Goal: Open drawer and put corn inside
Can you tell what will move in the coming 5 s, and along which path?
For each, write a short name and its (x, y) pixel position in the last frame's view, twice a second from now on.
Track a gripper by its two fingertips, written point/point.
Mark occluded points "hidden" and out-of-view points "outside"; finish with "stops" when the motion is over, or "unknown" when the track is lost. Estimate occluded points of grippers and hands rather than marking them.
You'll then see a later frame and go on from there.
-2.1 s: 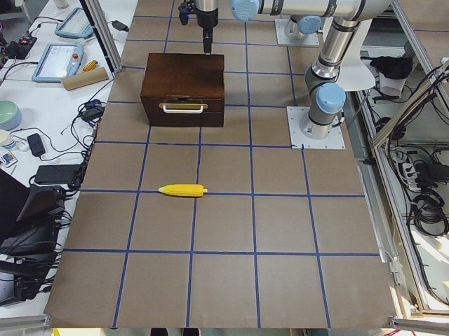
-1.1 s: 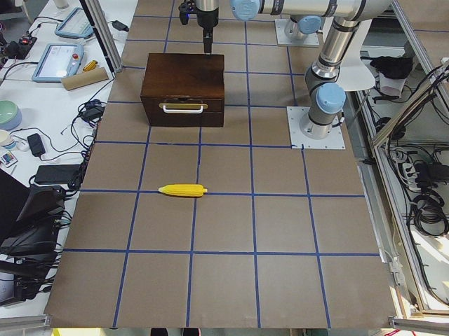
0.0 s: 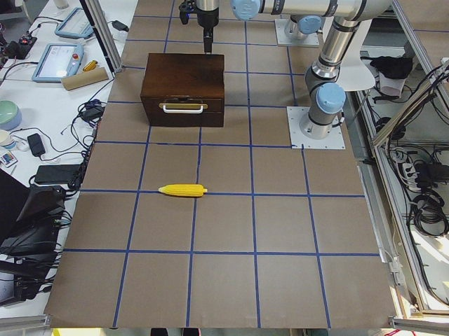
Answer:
robot's left gripper: (209, 58)/(210, 44) (209, 59)/(209, 45) (206, 70)/(206, 55) (205, 95)/(204, 77) (203, 115)/(203, 97) (195, 134)/(196, 115) (190, 149)/(190, 130) (187, 148)/(188, 129) (182, 133)/(183, 114) (182, 127)/(183, 107) (183, 128)/(184, 108)

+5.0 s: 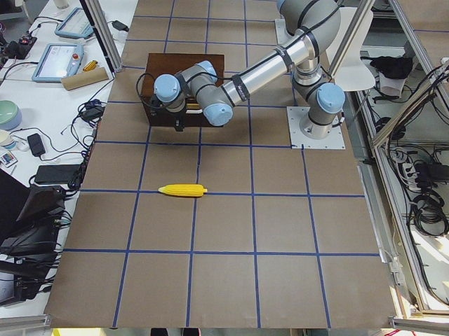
wooden drawer with white handle: (183, 97) (183, 98) (183, 99) (183, 107) (183, 114) (182, 119) stops
robot's left gripper: (183, 128)/(184, 108) (184, 130)/(185, 111) (184, 132)/(185, 113) (185, 138)/(185, 119) (187, 148)/(186, 129) (189, 156)/(188, 136) (190, 160)/(188, 139) (189, 157)/(187, 137) (182, 169)/(184, 148) (180, 184)/(185, 164) (185, 193)/(190, 175)

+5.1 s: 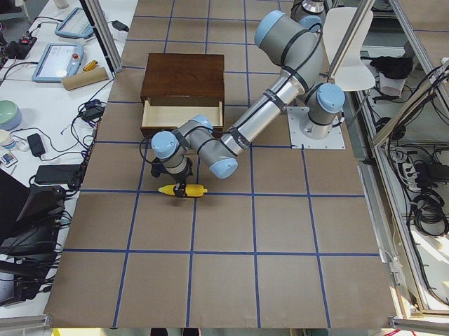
yellow corn cob: (183, 190) (183, 189) (183, 189) (183, 189) (182, 189) (180, 173) (176, 154) (173, 132) (169, 103) (172, 109) (175, 116)
robot's left gripper: (186, 195)/(191, 176) (188, 199)/(193, 180) (188, 199)/(193, 183) (190, 196)/(192, 187) (189, 196)/(192, 187) (188, 190)/(188, 189) (185, 173)/(185, 172) (181, 138)/(181, 137) (178, 113)/(179, 112) (179, 113)/(180, 108) (178, 116)/(180, 100)

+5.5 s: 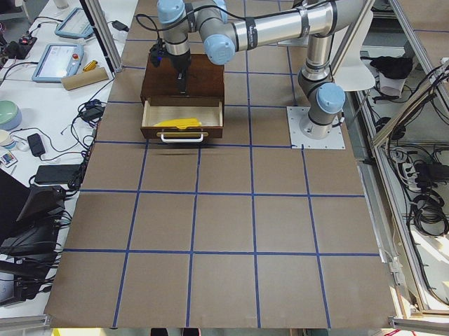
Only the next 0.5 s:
robot's left gripper: (186, 91)/(188, 74) (202, 59)/(203, 45)

